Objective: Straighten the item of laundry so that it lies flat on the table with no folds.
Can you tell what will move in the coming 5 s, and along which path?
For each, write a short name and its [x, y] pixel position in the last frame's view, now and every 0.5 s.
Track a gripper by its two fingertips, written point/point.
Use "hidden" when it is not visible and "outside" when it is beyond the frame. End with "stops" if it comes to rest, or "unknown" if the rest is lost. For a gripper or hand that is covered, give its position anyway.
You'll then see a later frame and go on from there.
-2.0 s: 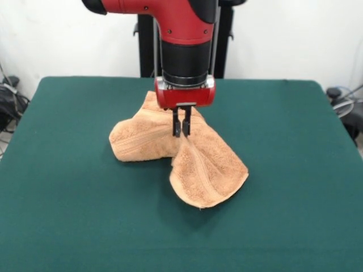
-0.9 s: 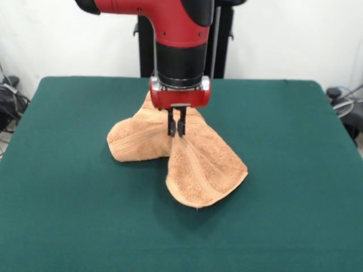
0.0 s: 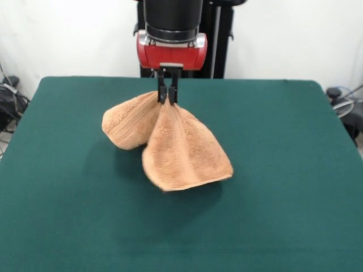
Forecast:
orange towel: [170, 142] [167, 141] [168, 141] [168, 141] [168, 142] [170, 142] [172, 143] [174, 144] [174, 146] [175, 151] [179, 164]
gripper: [171, 103]/[171, 103] [170, 101]/[170, 101] [170, 101]/[170, 101] [170, 102]/[170, 102] [171, 102]/[171, 102] [171, 103]/[171, 103] [174, 103]/[174, 103] [179, 105]/[179, 105] [178, 106]/[178, 106] [177, 109]/[177, 109] [187, 109]/[164, 109]

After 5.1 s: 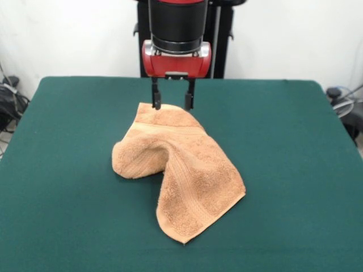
gripper: [187, 109]/[164, 109] [186, 110]/[163, 110] [185, 118]/[161, 118] [191, 126]/[166, 126] [191, 131]/[166, 131] [177, 132]/[176, 132] [175, 127]/[175, 127] [183, 130]/[183, 130] [188, 138]/[188, 138] [192, 136]/[192, 136] [188, 135]/[188, 135]

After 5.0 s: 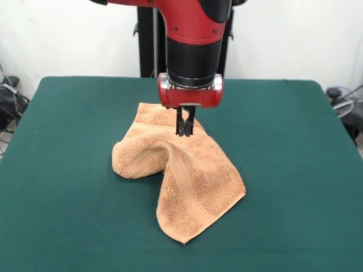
gripper: [188, 135]/[188, 135] [186, 137]/[186, 137] [192, 140]/[192, 140] [198, 146]/[198, 146] [199, 155]/[199, 155] [200, 159]/[200, 159] [201, 155]/[201, 155] [201, 146]/[201, 146] [202, 140]/[202, 140] [201, 147]/[201, 147] [198, 152]/[198, 152]

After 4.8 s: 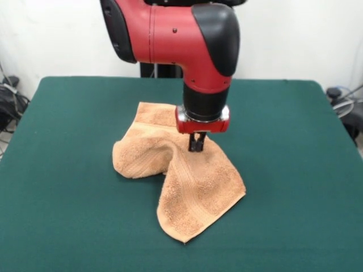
orange towel: [181, 167] [181, 167] [181, 167] [182, 167] [183, 167] [186, 166] [189, 165] stops
gripper: [198, 150]/[198, 150] [198, 152]/[198, 152] [198, 152]/[198, 152] [200, 152]/[200, 152] [205, 151]/[205, 151] [209, 149]/[209, 149] [214, 139]/[214, 139] [232, 127]/[232, 127] [242, 127]/[242, 127] [221, 128]/[221, 128] [210, 127]/[210, 127]

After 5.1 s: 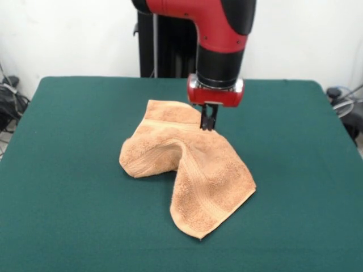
orange towel: [190, 164] [190, 164] [189, 165] [190, 165] [191, 164] [197, 164] stops
gripper: [210, 129]/[210, 129] [206, 150]/[206, 150] [204, 159]/[204, 159] [204, 160]/[204, 160] [209, 158]/[209, 158] [223, 156]/[223, 156] [224, 146]/[224, 146] [217, 137]/[217, 137] [216, 140]/[216, 140] [216, 146]/[216, 146] [216, 147]/[216, 147]

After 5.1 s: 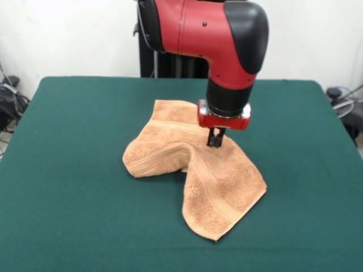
orange towel: [198, 165] [200, 164] [205, 163] [205, 163] [205, 163] [205, 163] [205, 163] [205, 164] [205, 164] [214, 164] [219, 163]
gripper: [216, 147]/[216, 147] [223, 146]/[223, 146] [250, 137]/[250, 137] [251, 127]/[251, 127] [227, 129]/[227, 129] [221, 135]/[221, 135] [218, 158]/[218, 158] [215, 173]/[215, 173] [216, 173]/[216, 173] [228, 170]/[228, 170] [241, 165]/[241, 165]

